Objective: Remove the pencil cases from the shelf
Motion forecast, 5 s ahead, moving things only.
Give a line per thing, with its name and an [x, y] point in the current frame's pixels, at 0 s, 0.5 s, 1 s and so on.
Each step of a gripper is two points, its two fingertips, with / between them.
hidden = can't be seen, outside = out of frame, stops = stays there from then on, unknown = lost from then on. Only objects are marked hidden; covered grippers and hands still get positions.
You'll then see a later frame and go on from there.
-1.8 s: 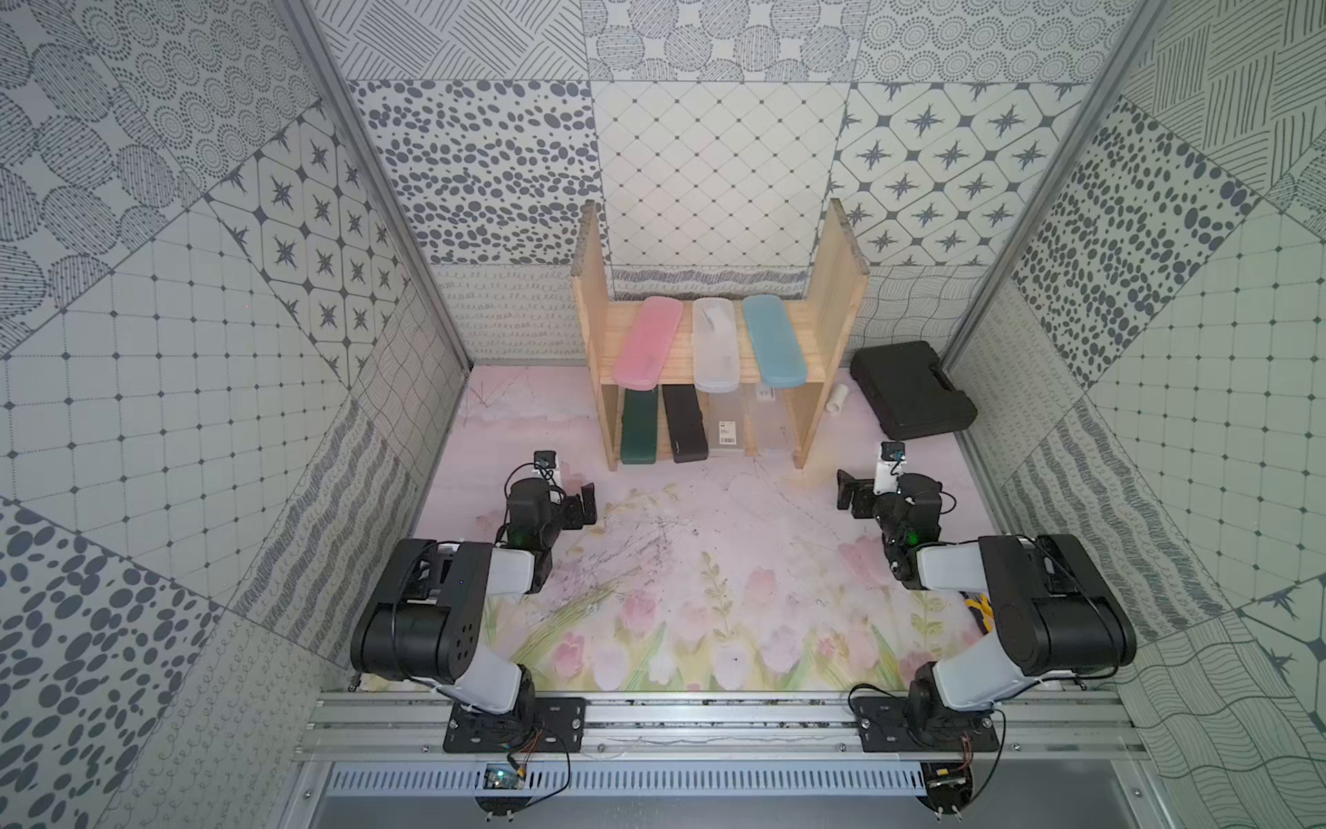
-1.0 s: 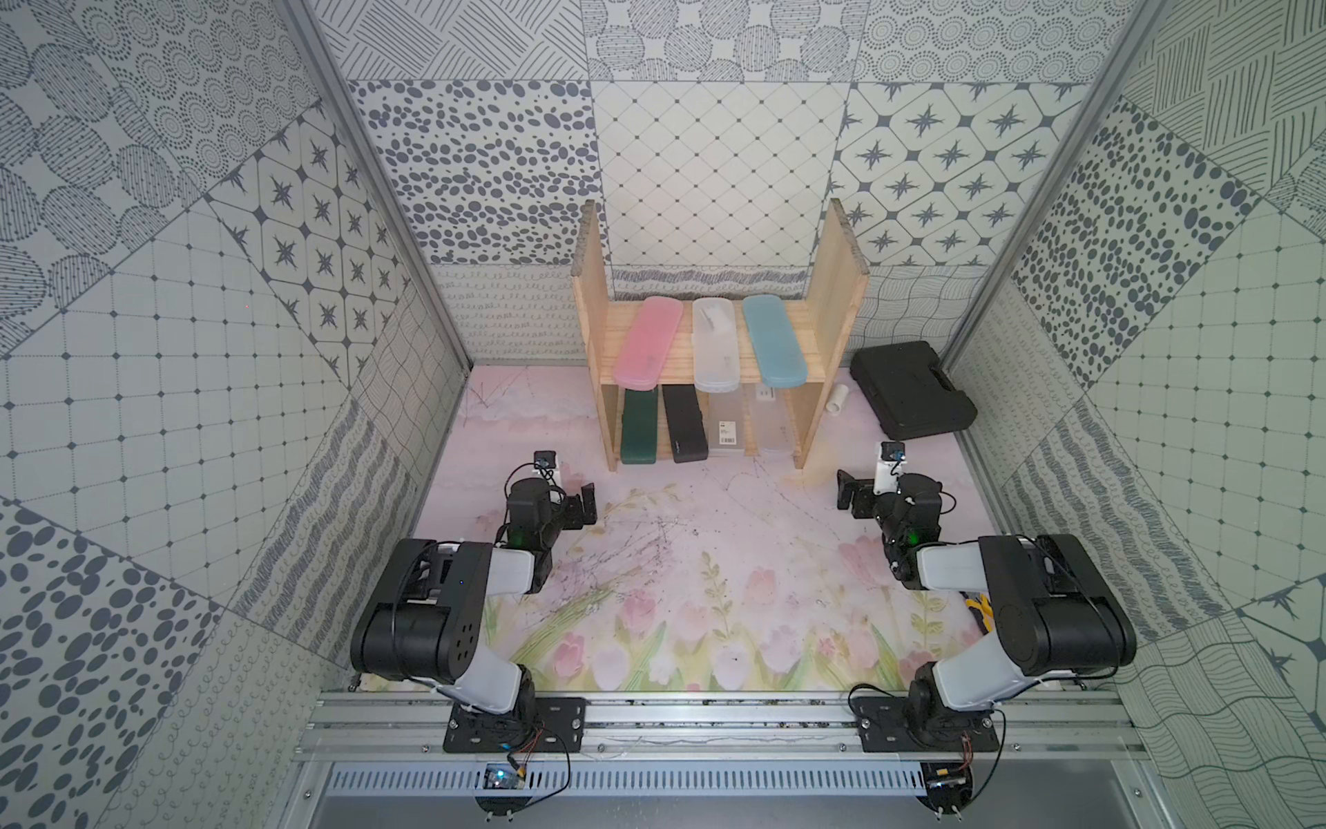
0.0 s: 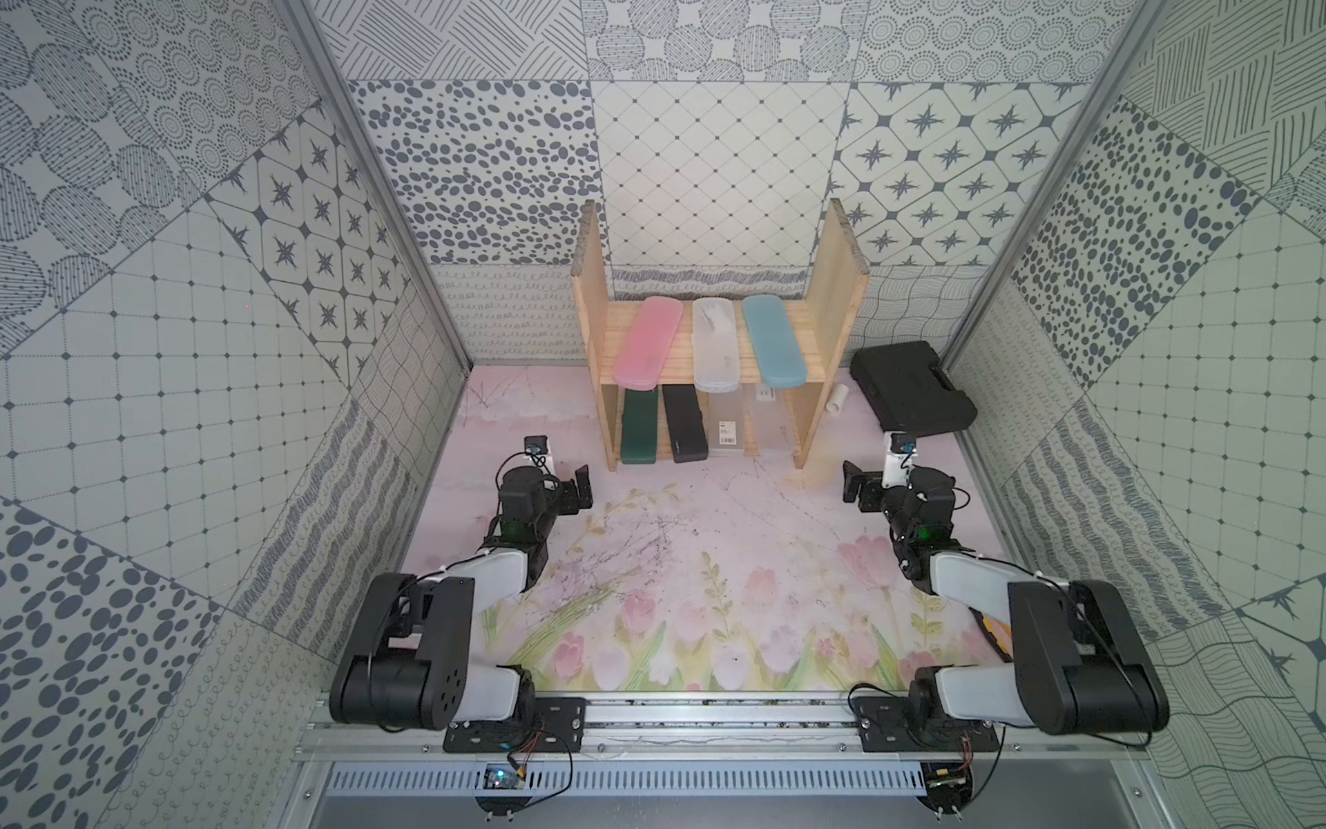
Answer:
light blue pencil case: [775, 340] [775, 340] [775, 340] [775, 340] [774, 340] [770, 340] [768, 342] [767, 340] [771, 348] [798, 394] [825, 475]
robot's left gripper: [540, 473]/[588, 470] [515, 454]/[564, 438] [553, 474]/[595, 458] [566, 500]/[606, 485] stops
robot's right gripper: [844, 464]/[892, 462] [858, 410]/[904, 412] [788, 397]/[832, 393] [758, 374]/[814, 366] [742, 351]/[797, 342] [752, 351]/[806, 342] [750, 355]/[799, 347] [750, 348]/[794, 344] [751, 353]/[794, 349] [776, 405]/[822, 401] [804, 485]/[850, 480]

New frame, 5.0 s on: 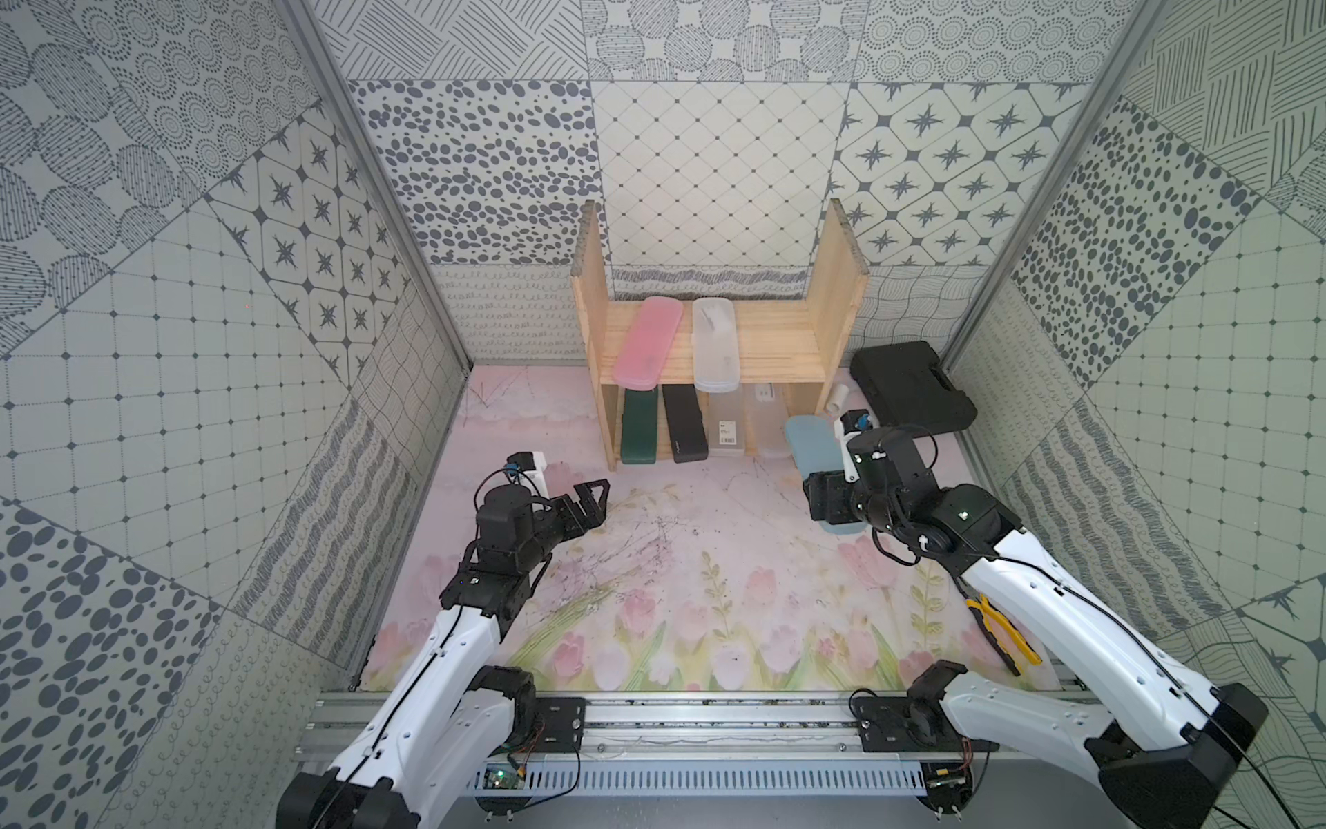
light blue pencil case: [825, 475] [818, 512] [806, 528] [800, 530] [798, 532] [807, 531] [819, 531] stops
robot's left gripper: [568, 499]/[607, 484] [568, 500]/[608, 485] [570, 503]/[609, 487] [570, 504]/[609, 488] [571, 505]/[610, 489] [570, 505]/[609, 488] [582, 504]/[620, 488] [603, 485]/[643, 473] [600, 411]/[646, 403] [608, 366]/[661, 362] [612, 372]/[664, 373]
robot's right gripper: [804, 485]/[850, 480] [801, 523]/[845, 517] [789, 538]/[830, 535] [778, 536]/[819, 533] [777, 545]/[823, 542] [780, 534]/[826, 535] [800, 529]/[849, 533] [787, 485]/[835, 489] [779, 482]/[825, 482] stops

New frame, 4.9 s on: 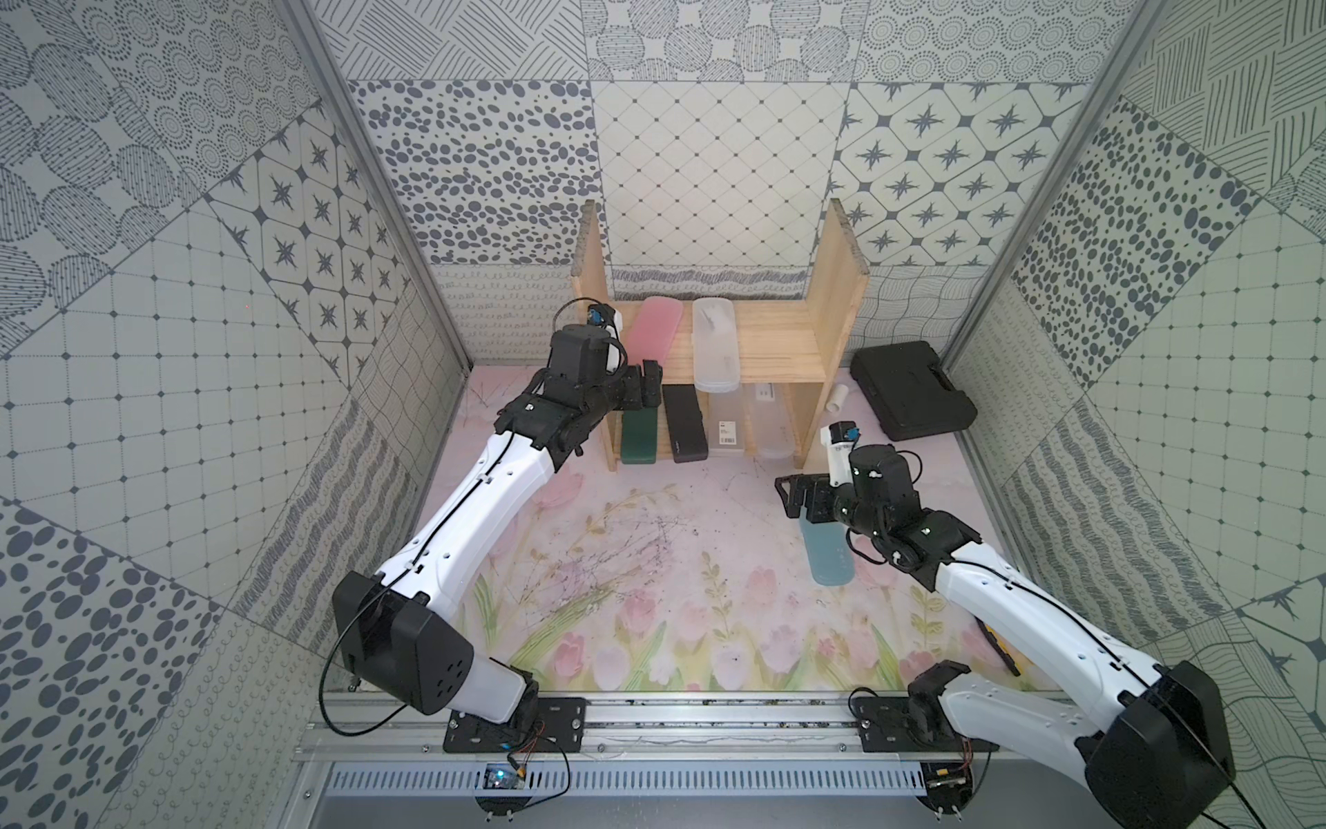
pink pencil case: [649, 342] [652, 342] [656, 342] [660, 343] [655, 352] [645, 403] [636, 459] [644, 512] [638, 537] stops
robot's left gripper: [610, 372]/[662, 371] [621, 369]/[671, 373] [627, 357]/[677, 364] [633, 351]/[678, 356] [628, 362]/[672, 368] [617, 410]/[663, 418] [601, 477]/[647, 487] [614, 528]/[656, 536] [611, 552]/[652, 555] [608, 550]/[648, 551] [609, 532]/[660, 531]

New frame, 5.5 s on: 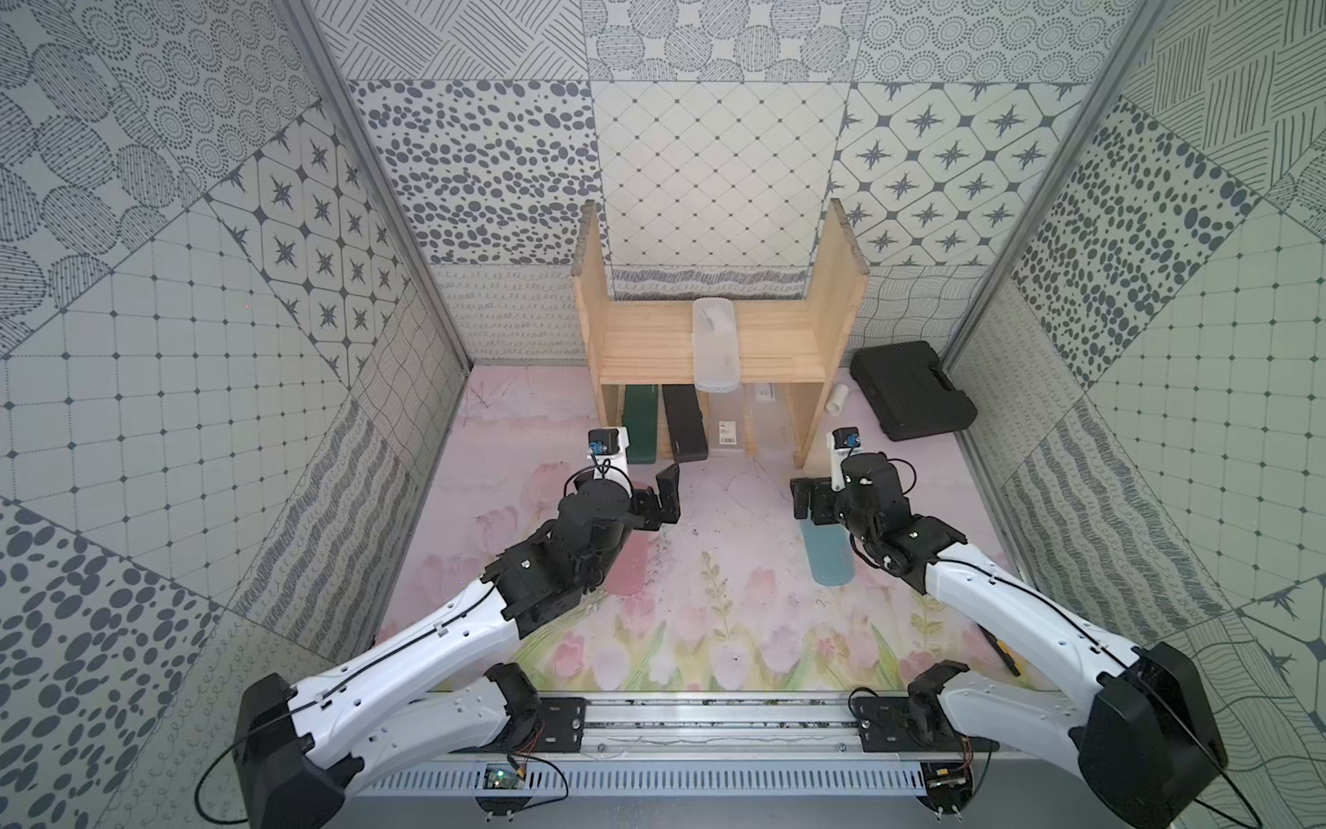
frosted white pencil case: [715, 344] [715, 344] [715, 344] [715, 344] [721, 344] [724, 345] [713, 369] [703, 413] [704, 480] [700, 529] [691, 531]
robot's left gripper: [620, 465]/[676, 467] [656, 391]/[720, 393] [688, 352]/[751, 353] [688, 361]/[745, 367] [697, 359]/[749, 367] [703, 356]/[747, 363] [685, 372]/[732, 382] [662, 430]/[710, 445] [668, 503]/[710, 525] [672, 547]/[712, 568] [667, 549]/[707, 562]

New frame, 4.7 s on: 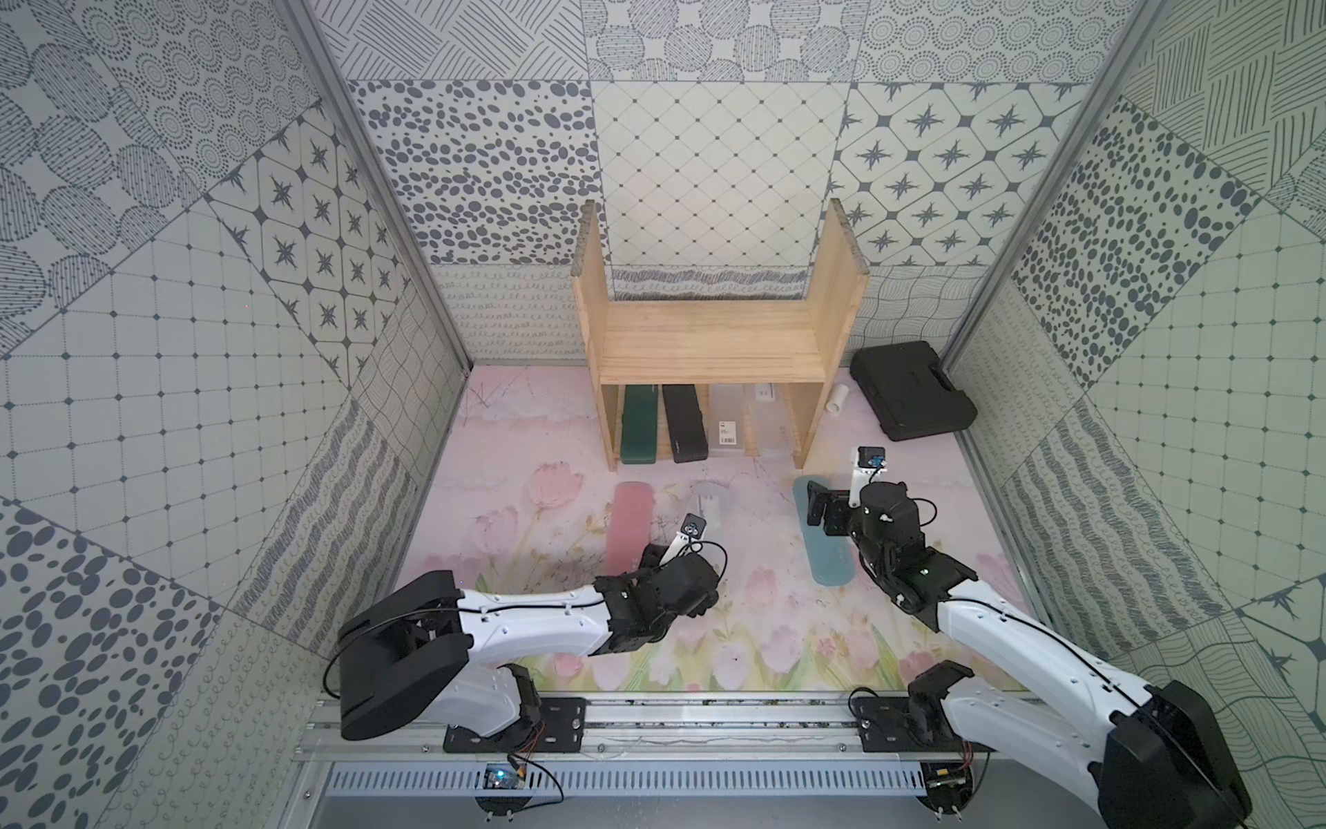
frosted white pencil case: [696, 535] [688, 529] [677, 528] [665, 535] stops
robot's left gripper: [670, 550]/[710, 569] [665, 548]/[706, 559] [657, 552]/[698, 556] [643, 559]/[686, 562] [648, 544]/[701, 547] [617, 512]/[671, 510] [597, 506]/[648, 507] [598, 516]/[649, 521] stops
robot's right gripper: [810, 484]/[861, 485] [810, 484]/[861, 485] [810, 484]/[861, 485] [806, 486]/[856, 486] [784, 480]/[830, 476] [752, 469]/[798, 466] [750, 455]/[797, 451] [753, 447]/[797, 444] stops

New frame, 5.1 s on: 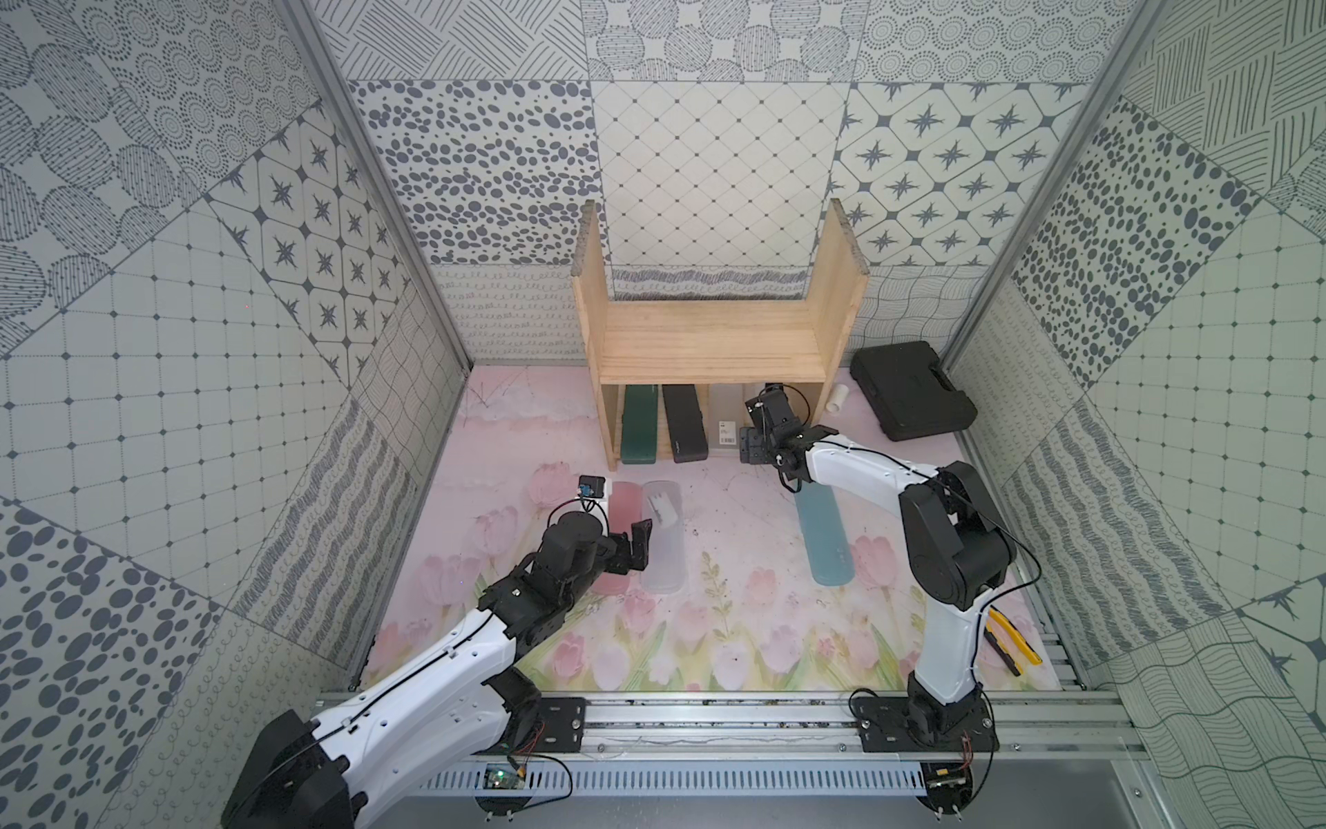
clear pencil case: [765, 417] [758, 412] [756, 408] [757, 410] [758, 412] [769, 437] [773, 489] [773, 524] stops
robot's right gripper: [748, 440]/[790, 439] [741, 432]/[783, 433] [742, 427]/[779, 430] [742, 438]/[782, 441] [744, 432]/[781, 436] [752, 461]/[791, 463] [753, 512]/[793, 509] [757, 549]/[798, 545] [760, 552]/[802, 549] [759, 555]/[804, 552] [753, 525]/[802, 525]

